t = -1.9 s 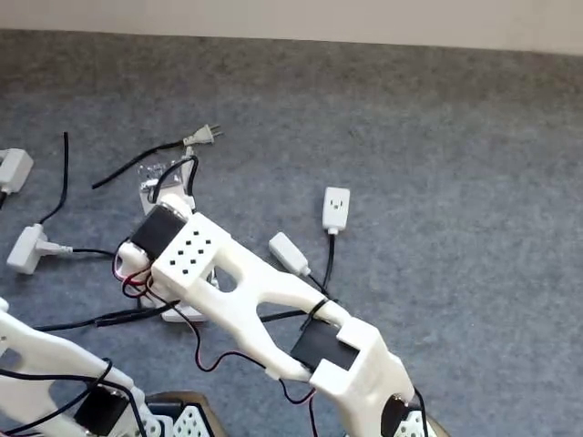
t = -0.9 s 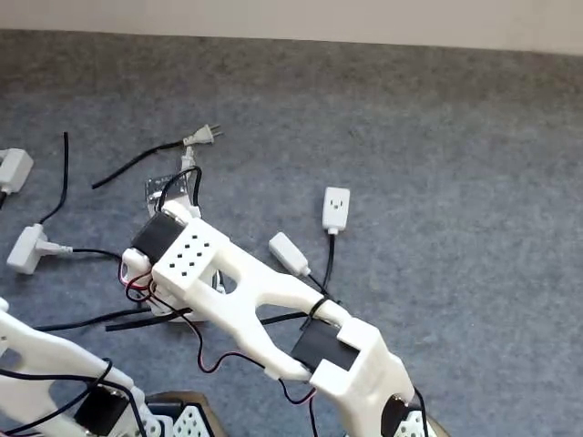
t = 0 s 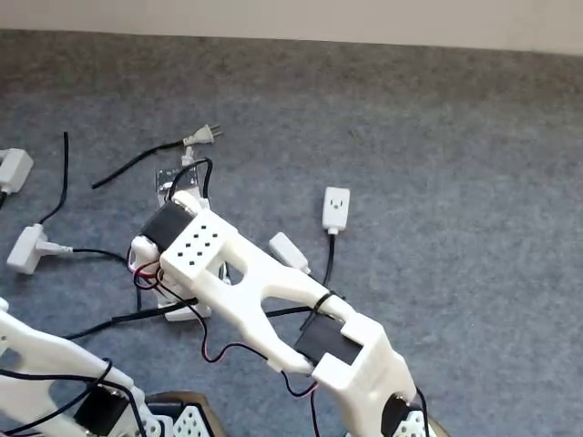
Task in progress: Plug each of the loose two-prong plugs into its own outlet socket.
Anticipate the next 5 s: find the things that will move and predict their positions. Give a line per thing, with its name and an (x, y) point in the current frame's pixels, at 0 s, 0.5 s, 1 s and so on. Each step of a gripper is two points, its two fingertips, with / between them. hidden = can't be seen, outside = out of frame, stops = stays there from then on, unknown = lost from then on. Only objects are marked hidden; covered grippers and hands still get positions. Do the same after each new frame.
white two-prong plug with black cord: (198, 295) (195, 292) (200, 294) (200, 294) (196, 299) (192, 300) (188, 302) (209, 281) (225, 279) (235, 263) (226, 267)
white outlet socket with inserted plug: (35, 249) (35, 249) (35, 249) (35, 249) (35, 249) (35, 249) (35, 249) (35, 249) (35, 249) (52, 251) (56, 251)
left gripper: outside outside outside outside outside outside outside outside outside (66, 225)/(23, 239) (117, 210)/(59, 214)
right gripper: (195, 300)/(202, 287) (192, 298)/(200, 285) (198, 299)/(205, 286) (198, 299)/(205, 286) (193, 303)/(200, 290) (189, 305)/(196, 292) (185, 306)/(192, 294) (205, 286)/(214, 274) (220, 283)/(230, 271) (232, 271)/(243, 261) (226, 276)/(237, 266)

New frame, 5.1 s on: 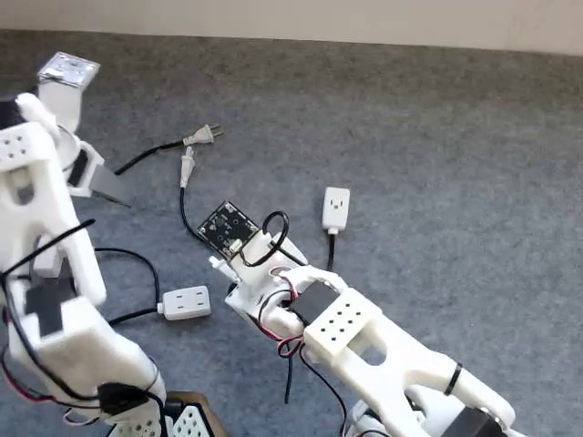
white two-prong plug with black cord: (223, 269) (215, 262) (219, 271) (228, 287) (227, 288) (226, 287) (219, 288) (203, 288) (204, 292) (203, 293) (198, 299)
left gripper: (130, 207)/(68, 208) (178, 231)/(111, 230) (209, 250)/(140, 249) (226, 263)/(157, 265) (220, 259)/(150, 265) (183, 237)/(111, 239) outside outside outside outside outside
right gripper: (224, 279)/(235, 268) (219, 275)/(230, 265) (221, 283)/(232, 272) (228, 295)/(237, 283) (228, 297)/(237, 285) (228, 296)/(238, 284) (219, 295)/(228, 284) (198, 293)/(207, 281) (201, 297)/(208, 284) (199, 298)/(206, 285) (195, 303)/(202, 290)

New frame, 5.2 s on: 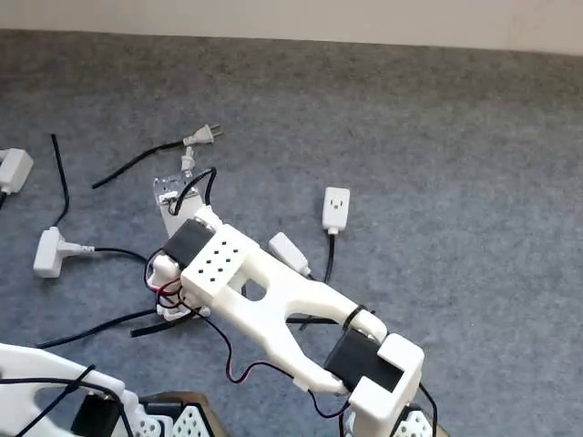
left gripper: outside outside outside outside outside (85, 244)/(33, 244) (135, 315)/(97, 272) (180, 350)/(150, 300) (186, 328)/(168, 293) (119, 287)/(101, 265) (25, 247)/(1, 235)
right gripper: (193, 306)/(200, 293) (195, 302)/(202, 290) (194, 303)/(201, 290) (193, 308)/(208, 286) (186, 259)/(214, 231) (254, 202)/(293, 188) (321, 240)/(363, 230) (357, 305)/(399, 296) (359, 308)/(400, 298) stops

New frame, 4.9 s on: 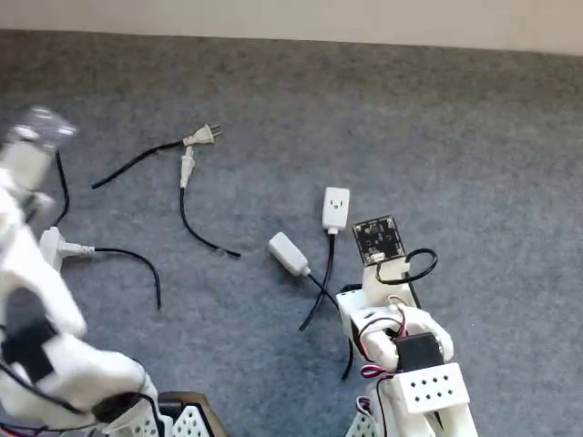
white outlet socket with black cord: (289, 253) (289, 253) (289, 253) (289, 253) (289, 253) (291, 253) (304, 249) (312, 247) (310, 243) (303, 233) (287, 222)
left gripper: (27, 244)/(2, 231) (16, 256)/(0, 249) (16, 258)/(0, 252) (44, 237)/(18, 230) (170, 232)/(137, 205) (267, 270)/(246, 235) (293, 247)/(276, 221) (319, 247)/(292, 225) (327, 262)/(296, 240) (319, 258)/(291, 239) (289, 248)/(268, 228)
right gripper: (360, 310)/(401, 299) (360, 310)/(401, 299) (360, 312)/(401, 301) (372, 308)/(413, 300) (394, 302)/(435, 300) stops

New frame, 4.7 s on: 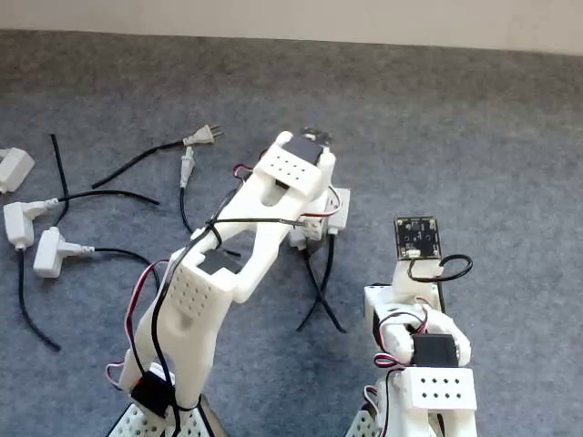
white outlet socket with black cord: (300, 227) (279, 218) (278, 219) (273, 223) (255, 223) (217, 259) (198, 300) (198, 315) stops
left gripper: (314, 250)/(288, 235) (271, 247)/(255, 223) (268, 243)/(255, 221) (279, 245)/(262, 217) (265, 241)/(249, 212) (214, 279)/(204, 248) (188, 323)/(181, 290) (185, 308)/(175, 279) (182, 231)/(163, 216) (189, 179)/(162, 171) (198, 176)/(176, 167)

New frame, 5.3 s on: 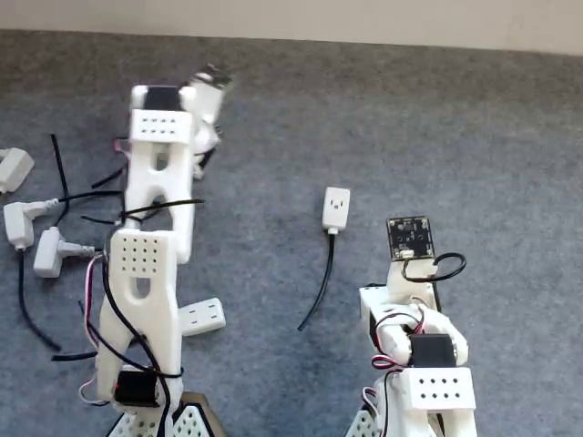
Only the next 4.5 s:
left gripper: (198, 179)/(182, 169) (232, 242)/(223, 230) (267, 305)/(263, 291) (243, 327)/(239, 313) (132, 289)/(115, 277) (66, 266)/(41, 255) outside outside outside outside
right gripper: (388, 302)/(430, 300) (419, 300)/(460, 303) (450, 297)/(490, 307) (450, 298)/(490, 307) (402, 302)/(443, 300) (354, 315)/(386, 300) (307, 339)/(316, 309) (297, 349)/(301, 321) (293, 360)/(296, 330) (297, 360)/(300, 331)

